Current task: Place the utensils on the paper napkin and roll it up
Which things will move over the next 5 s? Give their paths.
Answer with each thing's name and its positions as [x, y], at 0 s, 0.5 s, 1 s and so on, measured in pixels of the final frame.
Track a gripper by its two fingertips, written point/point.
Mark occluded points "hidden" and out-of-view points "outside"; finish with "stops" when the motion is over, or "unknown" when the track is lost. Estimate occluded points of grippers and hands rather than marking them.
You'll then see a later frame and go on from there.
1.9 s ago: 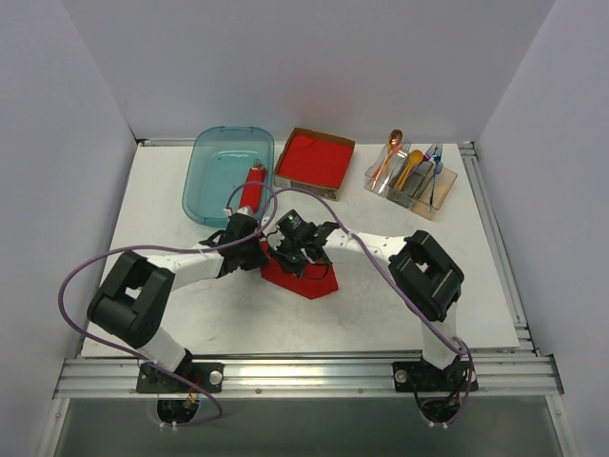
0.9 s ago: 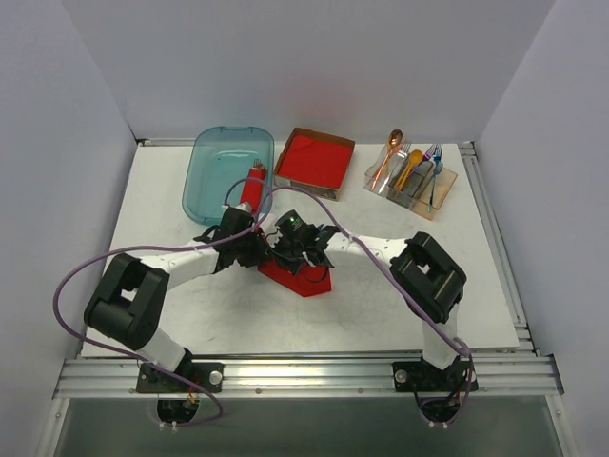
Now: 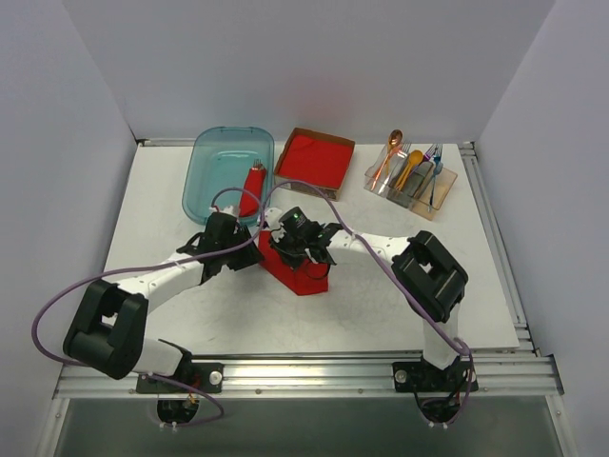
robot's left gripper: [257, 260]/[263, 257] [267, 264]/[270, 263] [275, 264]/[277, 264] [270, 265]/[272, 265] [260, 264]/[262, 264] [268, 257]/[271, 257] [263, 261]/[265, 260] [261, 258]/[269, 257] [269, 260]/[285, 264] [263, 264]/[288, 275] [271, 259]/[293, 275]

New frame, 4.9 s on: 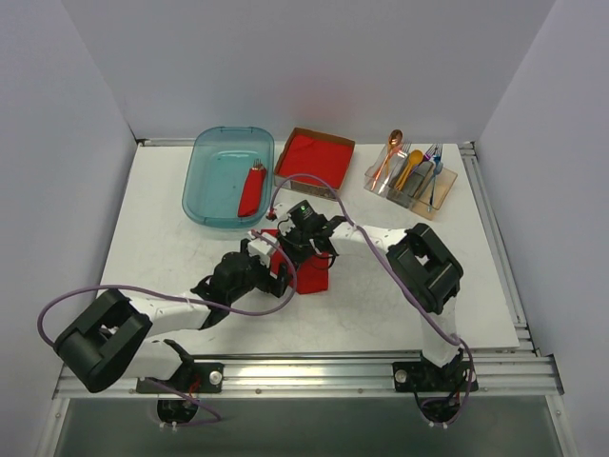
robot's left gripper: [270, 259]/[293, 274] [274, 265]/[292, 279] [276, 264]/[292, 276] stops
robot's right gripper: [288, 260]/[289, 259] [287, 259]/[288, 258] [287, 260]/[289, 258] [287, 260]/[288, 259] [289, 257]/[293, 254] [315, 243]/[328, 241] [309, 277]/[328, 280] [321, 278]/[338, 286] [317, 278]/[332, 288] [318, 283]/[325, 288] [322, 286]/[324, 287]

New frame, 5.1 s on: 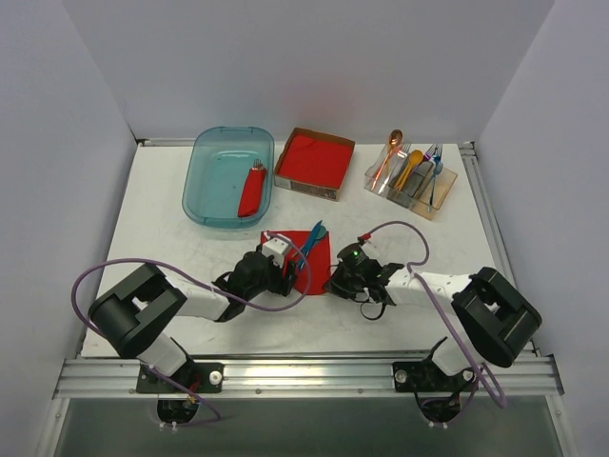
robot's left gripper: [280, 266]/[297, 275] [285, 268]/[301, 279] [287, 270]/[304, 281] [289, 270]/[305, 281] [289, 269]/[306, 280] [291, 271]/[304, 280] [290, 273]/[303, 281] [284, 270]/[298, 278] [279, 271]/[293, 279] [281, 269]/[295, 276] [283, 263]/[298, 270]
robot's right gripper: [324, 286]/[326, 287] [333, 284]/[335, 286] [331, 280]/[333, 281] [320, 268]/[322, 269] [308, 261]/[310, 262] [298, 260]/[300, 260] [296, 259]/[298, 259] [295, 259]/[297, 260] [295, 259]/[297, 259] [300, 259]/[302, 260] [302, 260]/[304, 260]

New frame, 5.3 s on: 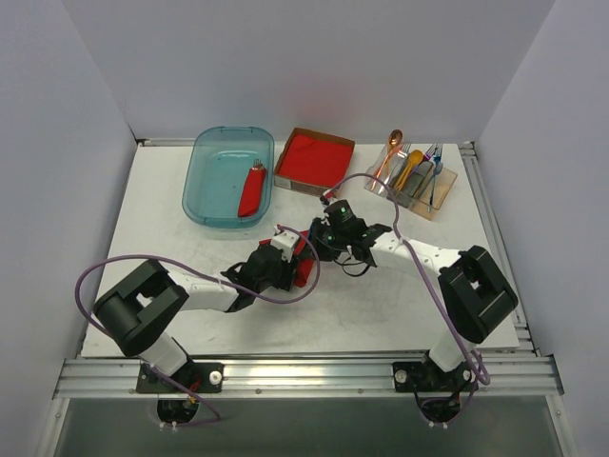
robot's right gripper: [300, 256]/[303, 256] [295, 256]/[297, 256] [290, 254]/[292, 254] [286, 257]/[289, 257] [286, 258]/[288, 259] [285, 259]/[287, 259] [285, 259]/[287, 259] [283, 256]/[285, 256] [282, 259]/[284, 259] [281, 255]/[283, 256] [280, 252]/[282, 252]

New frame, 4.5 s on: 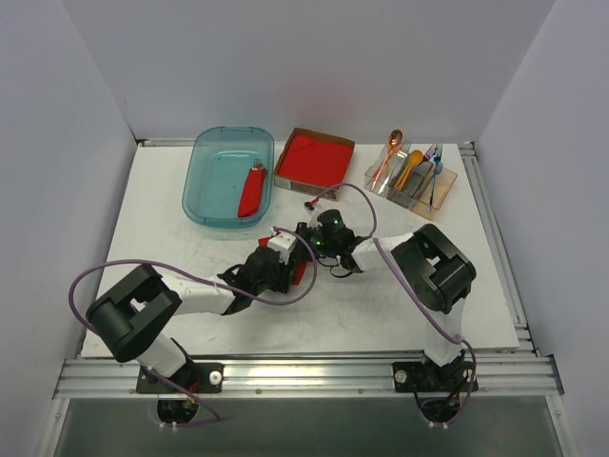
robot's right gripper: [281, 255]/[283, 256] [280, 252]/[282, 252] [279, 246]/[288, 247] [286, 246]/[297, 247] [294, 256]/[297, 256] [299, 261]/[301, 262] [299, 243]/[301, 243] [307, 248]/[309, 248] [316, 239]/[318, 240] [319, 232]/[322, 233] [325, 234]/[328, 235]

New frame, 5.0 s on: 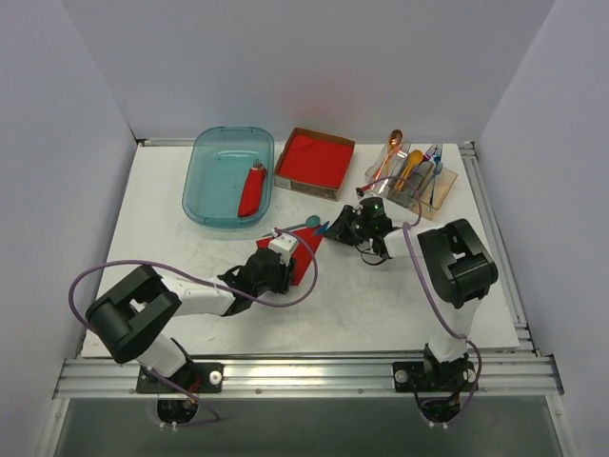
red paper napkin: [290, 253] [290, 258] [289, 263] stops
blue plastic knife: [310, 242] hidden hidden hidden [306, 254] stops
blue plastic fork: [306, 244] hidden hidden hidden hidden [304, 257] stops
robot's left gripper: [283, 271]/[293, 276] [285, 277]/[295, 282] [287, 285]/[298, 291] [273, 265]/[289, 271] [255, 244]/[275, 248] [244, 231]/[269, 232] [272, 217]/[295, 233] [296, 211]/[305, 226] [294, 227]/[301, 239] [296, 217]/[303, 230] [295, 223]/[300, 234]
robot's right gripper: [325, 234]/[328, 235] [314, 218]/[323, 221] [305, 241]/[312, 242] [296, 266]/[301, 267] [298, 268]/[304, 268] [303, 272]/[309, 272] stops

